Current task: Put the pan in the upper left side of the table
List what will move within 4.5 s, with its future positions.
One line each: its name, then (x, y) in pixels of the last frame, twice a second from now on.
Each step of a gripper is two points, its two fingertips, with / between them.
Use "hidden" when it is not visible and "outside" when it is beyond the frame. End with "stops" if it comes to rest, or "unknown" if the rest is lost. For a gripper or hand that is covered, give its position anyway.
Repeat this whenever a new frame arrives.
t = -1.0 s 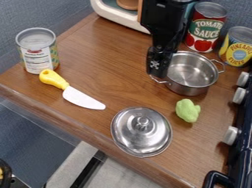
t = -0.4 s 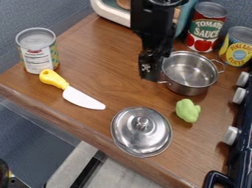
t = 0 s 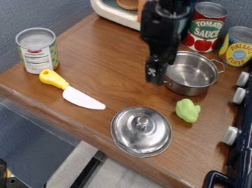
small steel pan: (189, 73) (189, 73) (185, 74) (172, 62) (136, 38) (102, 18) (86, 23) (76, 28) (80, 28) (83, 28)
black robot gripper: (156, 84)/(167, 69) (165, 101)/(176, 83) (166, 99)/(173, 88) (157, 84)/(161, 78) (125, 61)/(129, 54) (94, 42)/(97, 35) (79, 43)/(83, 37) (72, 46)/(75, 40) (75, 46)/(78, 39) (80, 49)/(85, 35)

